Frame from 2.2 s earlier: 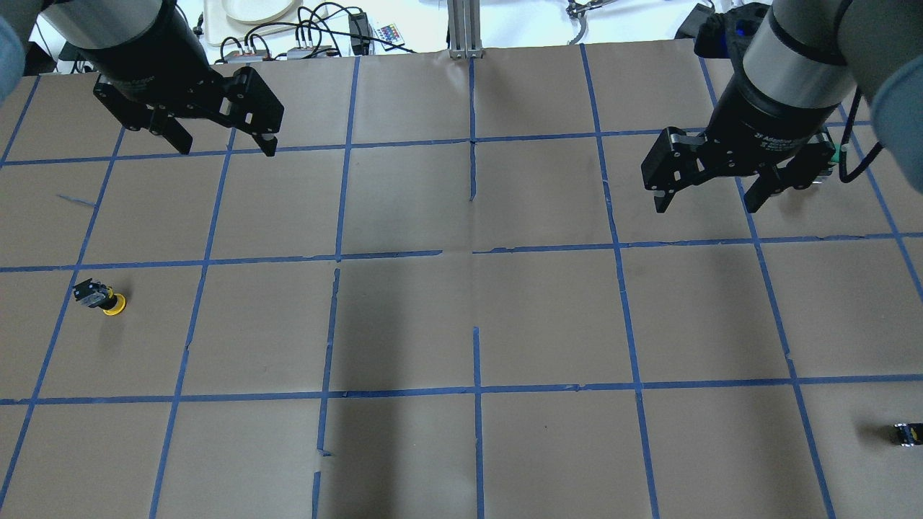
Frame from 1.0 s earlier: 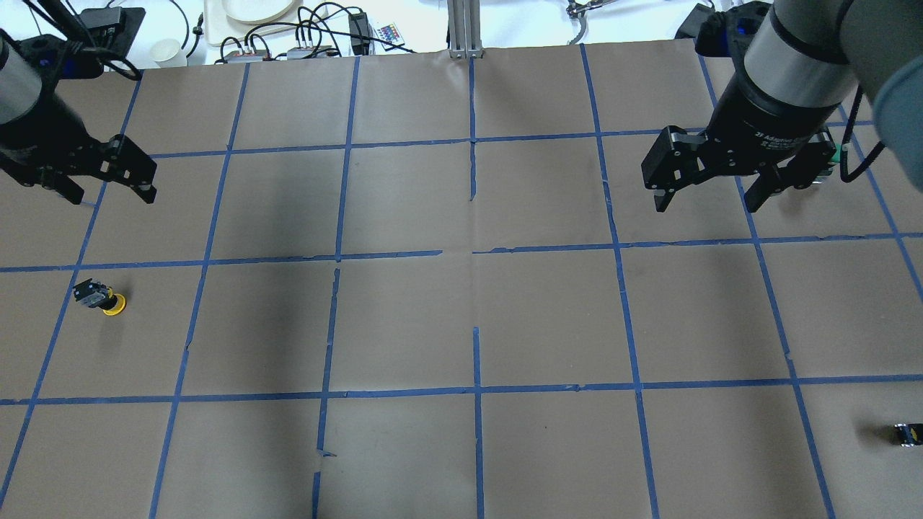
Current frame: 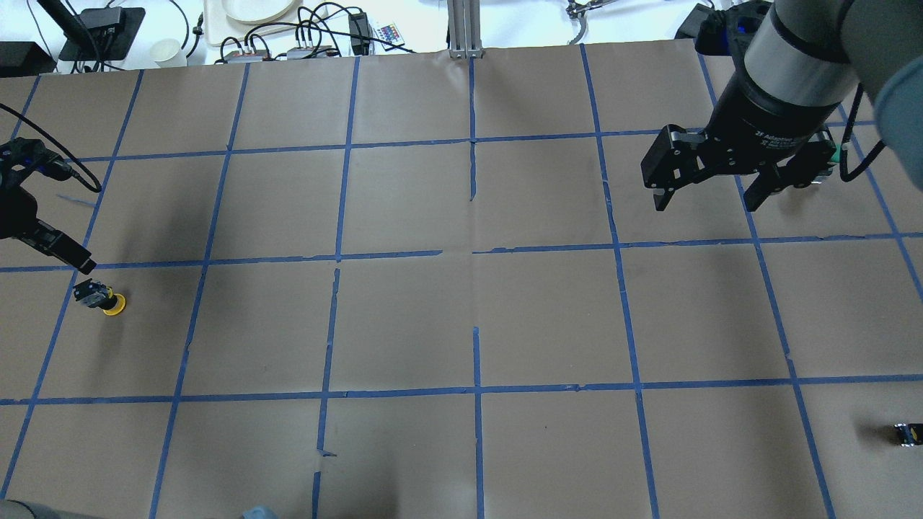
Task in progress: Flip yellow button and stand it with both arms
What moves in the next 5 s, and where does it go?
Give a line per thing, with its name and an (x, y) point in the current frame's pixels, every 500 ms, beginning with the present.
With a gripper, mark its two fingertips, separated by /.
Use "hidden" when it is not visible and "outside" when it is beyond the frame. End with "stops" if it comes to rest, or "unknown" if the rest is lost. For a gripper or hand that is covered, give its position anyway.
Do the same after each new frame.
yellow push button: (99, 298) (99, 298) (99, 298) (99, 298) (99, 298) (102, 295) (130, 281) (240, 237) (343, 175) (416, 109) (469, 76)
robot's left gripper: (44, 247)/(89, 267) (53, 255)/(70, 292) (74, 266)/(74, 309) (85, 277)/(85, 319) (87, 276)/(87, 316) (89, 284)/(89, 302) (108, 270)/(109, 286) (225, 232)/(227, 248) (347, 159)/(350, 179) (404, 92)/(408, 118) (458, 63)/(462, 95)
robot's right gripper: (660, 204)/(744, 205) (660, 204)/(744, 205) (661, 204)/(744, 205) (661, 205)/(745, 205) (660, 205)/(744, 206) (661, 205)/(745, 206) (664, 203)/(749, 203) (672, 201)/(758, 204) (685, 186)/(758, 232) (629, 122)/(667, 204) (595, 71)/(610, 159)

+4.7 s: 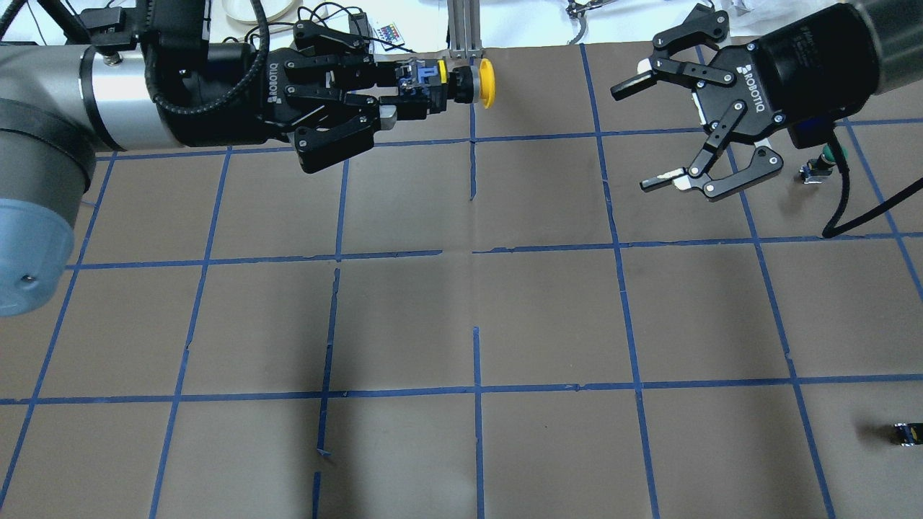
yellow push button: (444, 84) (485, 71) (517, 64) (530, 65) (541, 66) (545, 65) (547, 56) (550, 51) (561, 62) (580, 86) (602, 120)
robot's left gripper: (428, 75)/(433, 104) (471, 62)/(475, 94) (498, 51)/(503, 83) (508, 56)/(513, 83) (520, 61)/(525, 88) (522, 59)/(527, 86) (522, 58)/(527, 85) (510, 41)/(520, 103) (488, 8)/(502, 72) outside/(492, 10) (476, 12)/(493, 7)
robot's right gripper: (610, 101)/(638, 188) (591, 50)/(600, 136) (564, 39)/(570, 127) (559, 41)/(565, 132) (556, 33)/(560, 128) (550, 38)/(552, 111) (544, 54)/(544, 96) (543, 55)/(544, 90) (546, 54)/(546, 89) (572, 71)/(574, 105) (598, 109)/(604, 142)

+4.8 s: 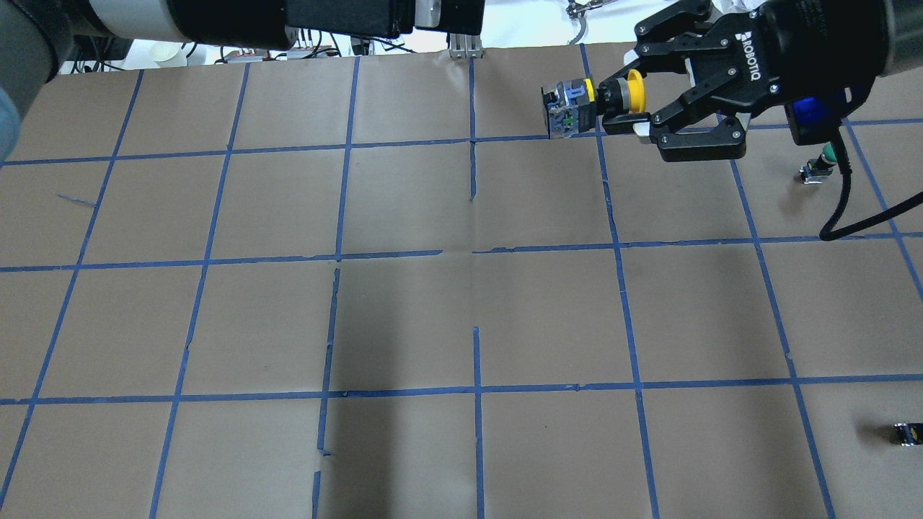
yellow push button: (593, 102) (620, 156) (672, 193) (730, 221) (797, 222) (838, 227) (866, 239) (875, 250) (871, 275) (870, 282) (870, 285)
robot's left gripper: (475, 1)/(491, 13) (473, 19)/outside (449, 42)/outside (376, 84)/(426, 36) (260, 129)/(334, 121) (191, 121)/(276, 118) (201, 143)/(281, 140) (184, 135)/(262, 138) stops
robot's right gripper: (590, 98)/(595, 131) (616, 143)/(627, 174) (656, 186)/(676, 211) (710, 203)/(735, 214) (775, 207)/(798, 207) (818, 216)/(833, 204) (858, 238)/(864, 220) (867, 256)/(867, 235) (866, 280)/(863, 260) (864, 288)/(860, 269) (862, 290)/(857, 271)

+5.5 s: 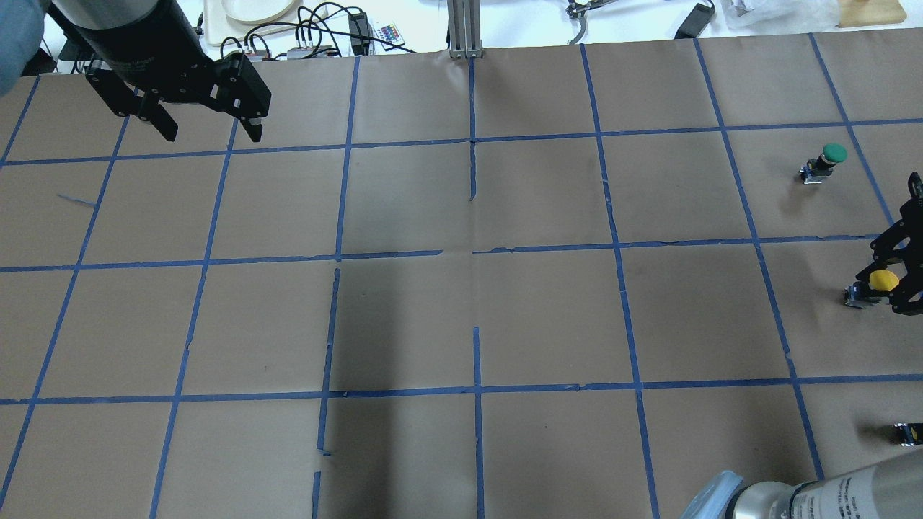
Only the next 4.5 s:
robot's right gripper: (867, 294)/(862, 275) (865, 295)/(859, 275) (869, 301)/(858, 262) (884, 290)/(876, 246) (893, 269)/(902, 219) (815, 237)/(868, 209) (748, 239)/(829, 246) (698, 241)/(785, 257) (665, 256)/(751, 267) (656, 251)/(740, 260)

